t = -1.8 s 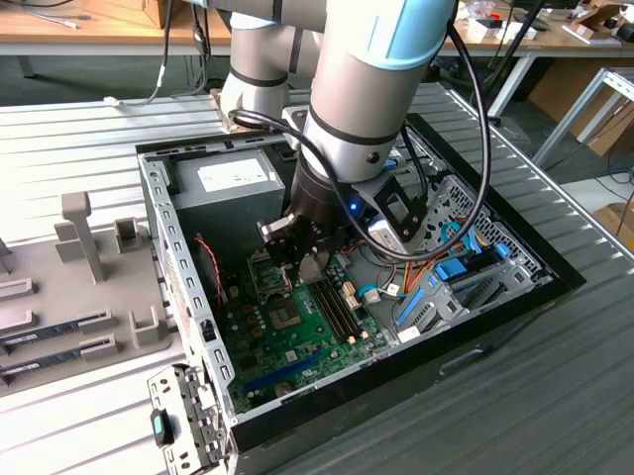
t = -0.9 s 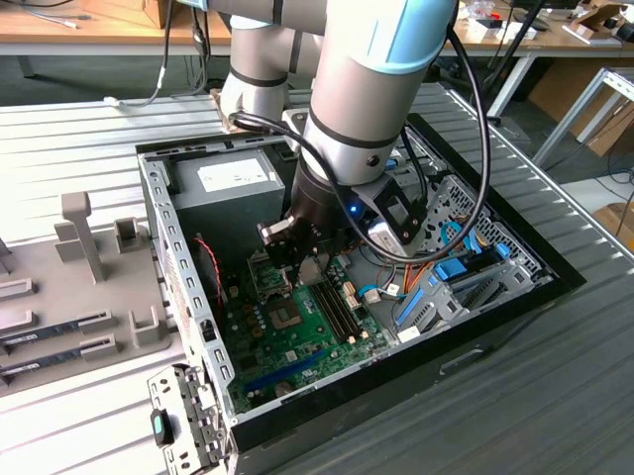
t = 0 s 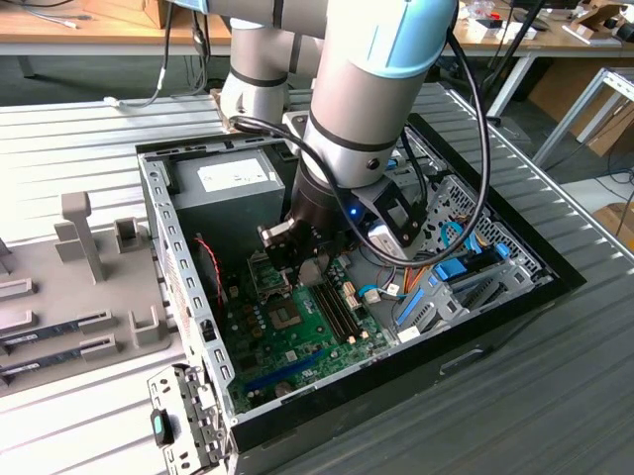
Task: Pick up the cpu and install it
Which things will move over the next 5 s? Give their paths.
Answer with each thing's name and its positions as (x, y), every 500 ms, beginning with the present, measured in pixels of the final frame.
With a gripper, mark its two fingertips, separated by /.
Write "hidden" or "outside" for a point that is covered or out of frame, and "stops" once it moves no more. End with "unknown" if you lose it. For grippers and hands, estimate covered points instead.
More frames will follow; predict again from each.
square silver CPU: (310, 274) (310, 276) (310, 277) (310, 277) (310, 279) (310, 280) (310, 282) (310, 282) (310, 282) (308, 285) (304, 289)

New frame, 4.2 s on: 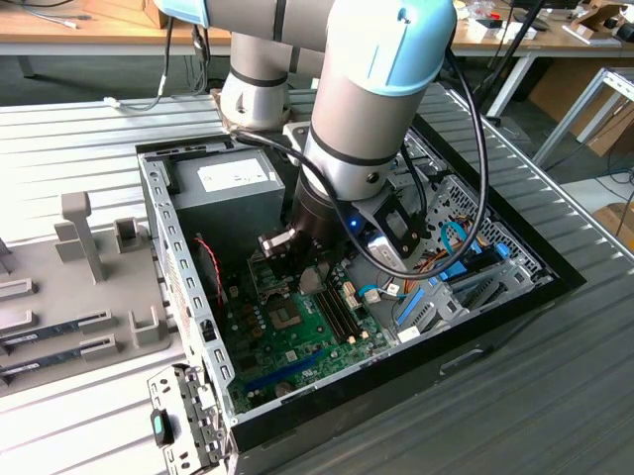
square silver CPU: (310, 282) (306, 286) (303, 290) (299, 295) (295, 299) (293, 302) (291, 305) (289, 308) (287, 311) stops
gripper: (321, 276)/(294, 284) (322, 279)/(295, 287) (318, 281)/(290, 290) (312, 288)/(285, 296) (307, 292)/(280, 301) (305, 297)/(278, 305) (302, 301)/(276, 309) (301, 303)/(275, 311) (299, 304)/(273, 312) stops

